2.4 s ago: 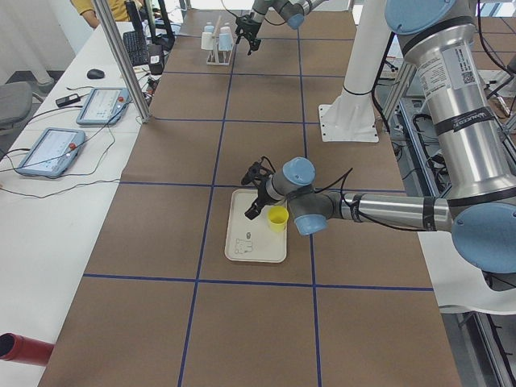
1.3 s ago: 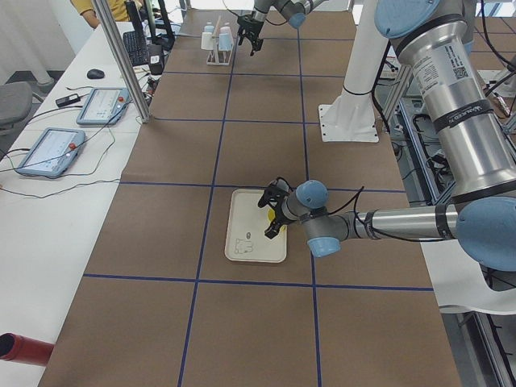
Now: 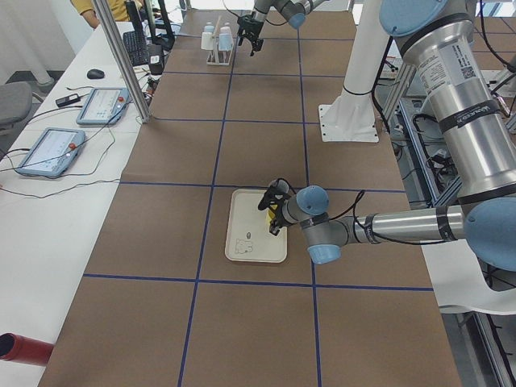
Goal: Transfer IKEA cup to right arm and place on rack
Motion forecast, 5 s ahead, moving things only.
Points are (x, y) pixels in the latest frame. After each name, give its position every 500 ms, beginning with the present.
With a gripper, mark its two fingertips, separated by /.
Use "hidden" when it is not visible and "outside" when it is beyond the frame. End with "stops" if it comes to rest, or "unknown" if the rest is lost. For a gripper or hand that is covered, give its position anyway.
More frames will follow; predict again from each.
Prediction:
yellow cup: (277, 217) (262, 193) (252, 132) hidden hidden hidden hidden hidden hidden hidden hidden
robot's left gripper: (274, 223)/(274, 222) (260, 207)/(260, 207) (253, 145)/(253, 145) (258, 92)/(258, 91) (265, 77)/(265, 76) (270, 77)/(270, 76) stops
robot's right gripper: (253, 55)/(242, 46) (251, 60)/(239, 52) (253, 68)/(241, 60) (260, 75)/(246, 69) (270, 82)/(253, 77) (279, 81)/(261, 77) (282, 79)/(264, 76) (282, 78)/(264, 75) stops

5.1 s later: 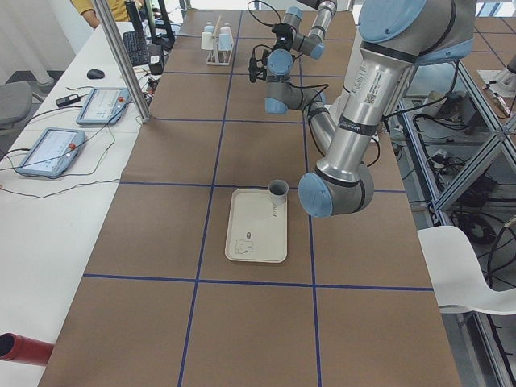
robot's left gripper: (274, 78)/(274, 77) (272, 80)/(272, 71) (261, 96)/(263, 75) (254, 113)/(258, 92) stops
robot's right gripper: (281, 75)/(266, 72) (279, 74)/(265, 71) (268, 72)/(255, 68) (245, 57)/(234, 51) (235, 35)/(225, 27) (237, 14)/(227, 7) (235, 1)/outside (233, 3)/(225, 3) (233, 7)/(225, 8) (232, 11)/(224, 12) (232, 12)/(224, 14)

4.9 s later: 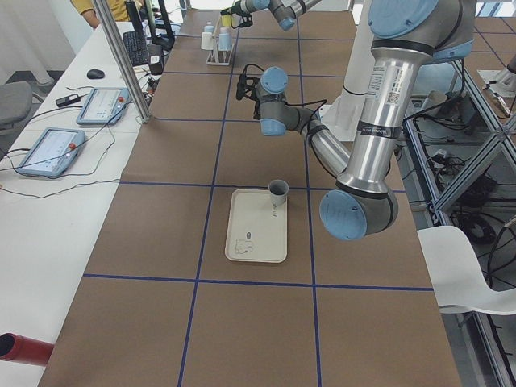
grey cup: (278, 192) (278, 192) (278, 192) (278, 192) (278, 192) (278, 192) (278, 192) (278, 192) (278, 192) (275, 187) (270, 181)
robot's left gripper: (256, 113)/(261, 92) (256, 113)/(261, 92) (256, 113)/(261, 92) (256, 113)/(261, 92) (258, 118)/(263, 97) (253, 148)/(261, 128) (248, 181)/(258, 162) (256, 200)/(265, 182) (267, 201)/(275, 184) (271, 198)/(273, 192) (268, 190)/(269, 190)
robot's right gripper: (232, 12)/(224, 14) (232, 14)/(224, 16) (231, 15)/(223, 17) (233, 15)/(222, 18) (232, 17)/(221, 17) (237, 33)/(225, 25) (245, 46)/(233, 36) (255, 49)/(244, 42) stops

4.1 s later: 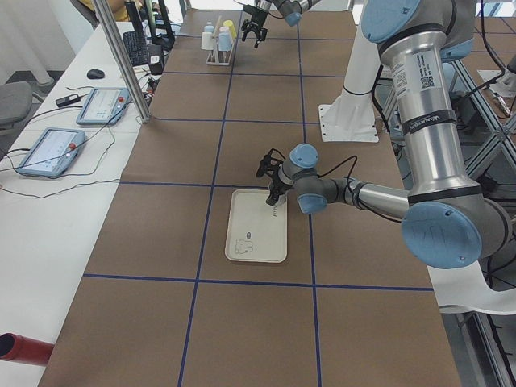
grey cup: (278, 192) (274, 186) (270, 180) (265, 143) (261, 94) (262, 81) (266, 78) stops
robot's left gripper: (268, 202)/(276, 184) (271, 196)/(272, 193) (266, 188)/(266, 187) (259, 157)/(260, 156) (257, 101)/(257, 101) (261, 80)/(261, 80) (265, 78)/(265, 78) (268, 80)/(268, 79) (267, 85)/(267, 84) stops
robot's right gripper: (257, 48)/(245, 41) (257, 48)/(245, 41) (256, 48)/(244, 42) (257, 52)/(245, 47) (267, 61)/(252, 57) (275, 78)/(259, 74) (280, 84)/(263, 81) stops

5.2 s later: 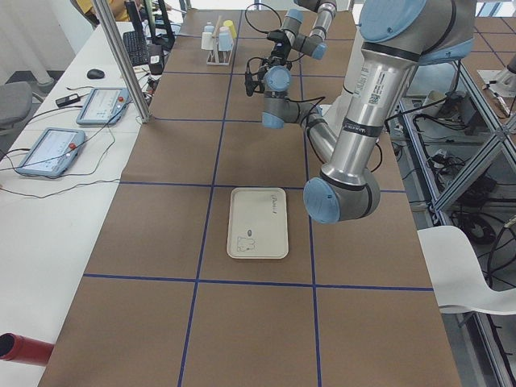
grey cup: (268, 76) (260, 71) (252, 66) (231, 45) (219, 17) (214, 4) hidden hidden (209, 9) (209, 16) (209, 21)
robot's left gripper: (267, 86)/(267, 85) (264, 94)/(264, 78) (248, 117)/(251, 95) (236, 145)/(244, 125) stops
robot's right gripper: (276, 82)/(264, 80) (274, 81)/(262, 79) (261, 74)/(250, 69) (242, 53)/(233, 46) (228, 20)/(217, 11) outside outside (209, 3)/(198, 3) (211, 5)/(202, 5) (213, 8)/(203, 9) (213, 10)/(204, 11)

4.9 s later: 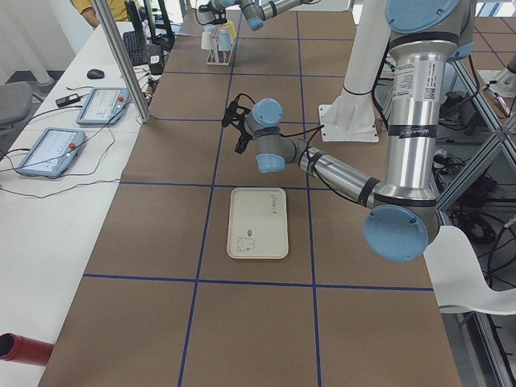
robot's right gripper: (213, 10)/(204, 11) (214, 11)/(204, 13) (214, 11)/(205, 13) (215, 11)/(205, 13) (215, 11)/(206, 14) (215, 12)/(206, 14) (217, 12)/(204, 14) (215, 8)/(202, 8) (223, 7)/(209, 2) (234, 10)/(222, 1) (245, 9)/outside

